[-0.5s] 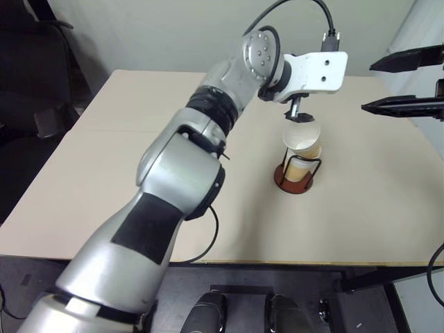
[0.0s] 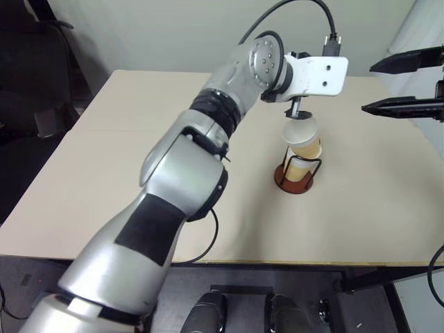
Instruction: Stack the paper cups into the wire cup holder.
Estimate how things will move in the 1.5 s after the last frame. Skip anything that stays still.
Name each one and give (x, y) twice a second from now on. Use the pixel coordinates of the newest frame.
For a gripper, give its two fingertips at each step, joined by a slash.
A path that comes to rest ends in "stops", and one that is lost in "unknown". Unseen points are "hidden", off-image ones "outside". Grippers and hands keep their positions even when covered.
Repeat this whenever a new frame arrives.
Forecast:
tan and white paper cup: (302, 138) (302, 144) (301, 150) (300, 153)
left gripper: (312, 115)/(319, 75) (318, 109)/(324, 67) (324, 102)/(330, 60) (304, 95)/(305, 50)
right gripper: (361, 108)/(370, 69) (361, 112)/(369, 74) (360, 116)/(368, 79) (361, 126)/(369, 92)

